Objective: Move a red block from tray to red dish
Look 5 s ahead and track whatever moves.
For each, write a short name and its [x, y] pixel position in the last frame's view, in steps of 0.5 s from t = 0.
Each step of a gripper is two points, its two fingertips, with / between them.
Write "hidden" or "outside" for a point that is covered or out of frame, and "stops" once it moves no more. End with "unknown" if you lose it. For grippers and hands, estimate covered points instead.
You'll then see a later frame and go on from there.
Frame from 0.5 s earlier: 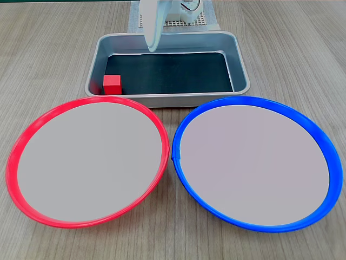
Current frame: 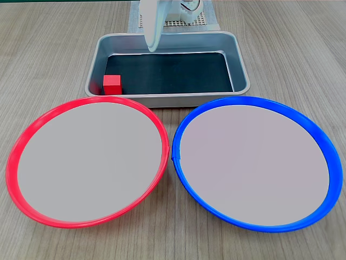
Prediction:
red block: [112, 85] [112, 85] [112, 85] [112, 85] [112, 85] [119, 77] [121, 86] [112, 135] [108, 170] [109, 180] [109, 180]
white robot gripper: [150, 46]/[152, 51] [148, 49]/[149, 53] [147, 52]/[147, 55] [118, 49]/[120, 43] [111, 81]/[113, 66] [119, 83]/[119, 72] [123, 94]/[122, 81] [114, 143]/[114, 127] [101, 152]/[102, 136] [105, 103]/[108, 95] [148, 56]/[150, 59]

